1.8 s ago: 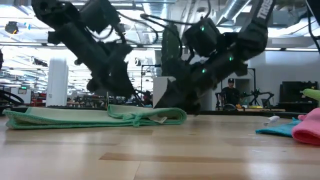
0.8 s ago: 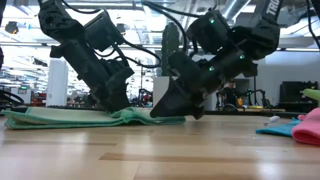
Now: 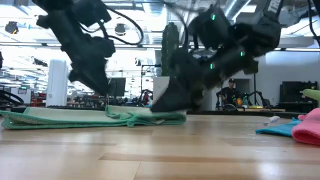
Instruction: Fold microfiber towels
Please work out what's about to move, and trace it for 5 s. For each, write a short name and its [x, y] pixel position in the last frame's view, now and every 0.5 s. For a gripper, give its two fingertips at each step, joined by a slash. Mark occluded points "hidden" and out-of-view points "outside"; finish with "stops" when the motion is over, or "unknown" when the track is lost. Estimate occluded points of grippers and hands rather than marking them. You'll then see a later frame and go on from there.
mint green towel: [94, 118] [93, 118] [92, 118] [92, 118] [91, 118] [91, 118] [91, 118] [91, 118] [92, 118] [98, 116] [107, 107]
robot's left gripper: [102, 94]/[105, 92] [52, 99]/[52, 98] [37, 113]/[35, 113] [40, 119]/[40, 119] [43, 119]/[43, 119] [48, 118]/[48, 118] [49, 118]/[49, 118] [50, 118]/[50, 118] [51, 118]/[51, 118] [49, 118]/[49, 118] [68, 95]/[69, 95]
robot's right gripper: [149, 107]/[153, 110] [147, 60]/[149, 67] [149, 67]/[152, 73] [139, 46]/[140, 52] [54, 50]/[60, 55] outside/[8, 107] outside/[11, 122] outside/[16, 112] [16, 130]/[33, 123] [40, 126]/[41, 126] [78, 92]/[78, 92]

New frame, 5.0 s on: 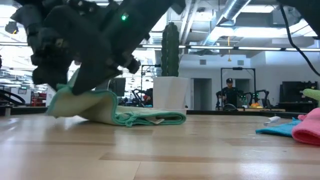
mint green towel: [107, 107] [115, 102] [126, 100] [138, 102] [145, 108] [150, 111] [152, 109] [153, 108] [156, 109] stops
robot's left gripper: [68, 95]/[69, 95] [75, 91]/[75, 91] [92, 82]/[92, 82] [105, 74]/[105, 73] [112, 85]/[112, 84] [131, 91]/[131, 91] [141, 86]/[141, 86] [145, 84]/[145, 84] [148, 82]/[149, 81] [161, 89]/[167, 82] [167, 83]/[175, 70]
robot's right gripper: [78, 92]/[78, 92] [109, 82]/[109, 82] [129, 87]/[130, 87] [139, 85]/[139, 85] [158, 90]/[159, 90] [167, 107]/[169, 108] [177, 96]/[186, 98] [182, 95]/[193, 96] [180, 79]/[191, 82] [167, 70]/[178, 77] [158, 96]/[168, 97]

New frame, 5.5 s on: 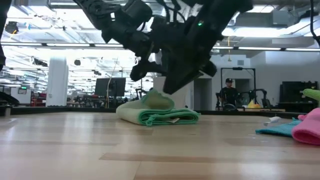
robot's left gripper: [172, 71]/[179, 57] [158, 39]/[163, 20] [121, 8]/outside [114, 10]/outside [117, 26]/[124, 10] [116, 33]/[123, 18] [118, 36]/[126, 21] [143, 4]/outside [163, 92]/[166, 81] [164, 101]/[170, 95] [160, 114]/[169, 110]
robot's right gripper: [167, 92]/[171, 93] [171, 78]/[174, 78] [146, 96]/[155, 96] [161, 85]/[163, 85] [189, 89]/[192, 89] [156, 81]/[164, 85] [180, 100]/[186, 99] [190, 26]/[194, 33] [184, 63]/[187, 68] [178, 111]/[181, 113] [177, 103]/[180, 105]

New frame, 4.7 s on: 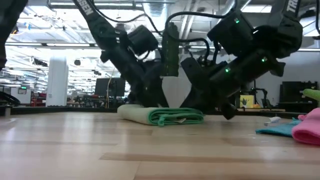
mint green towel: [160, 115] [161, 114] [161, 114] [161, 114] [161, 114] [148, 111] [123, 82] [77, 34] [21, 20] [5, 14] hidden
robot's left gripper: [160, 114]/[167, 111] [165, 98]/[172, 89] [144, 93]/[152, 82] [139, 108]/[150, 100] [144, 123]/[153, 117] [150, 120]/[151, 119] [121, 86]/[121, 85] [78, 47]/[78, 46] [1, 33]/[1, 32] outside outside
robot's right gripper: [178, 113]/[181, 115] [182, 91]/[185, 94] [196, 79]/[211, 91] [179, 104]/[199, 115] [175, 120]/[193, 130] [172, 123]/[174, 124] [137, 73]/[138, 75] [82, 13]/[84, 16] outside outside outside

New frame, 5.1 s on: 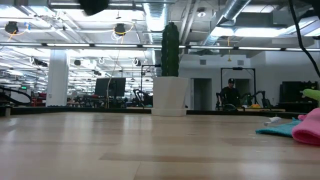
clear plastic bin: hidden hidden hidden hidden [6, 62] [6, 62] [6, 62] [6, 62] [6, 65] [2, 78] [2, 78]
robot's left gripper: outside outside outside outside outside outside outside [125, 49]/[134, 16] [43, 43]/outside [16, 8]/outside outside

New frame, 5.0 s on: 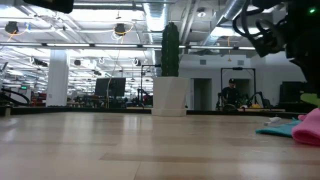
lime green towel: [313, 100] [310, 84] [240, 70] [170, 57] [225, 50] [173, 42] [258, 52] [241, 51] [237, 50] [226, 50] [233, 52]
pink towel: [308, 127] [307, 127] [299, 126] [291, 125] stops
robot's right gripper: outside [300, 61]/[300, 61] outside outside outside outside outside outside outside outside outside

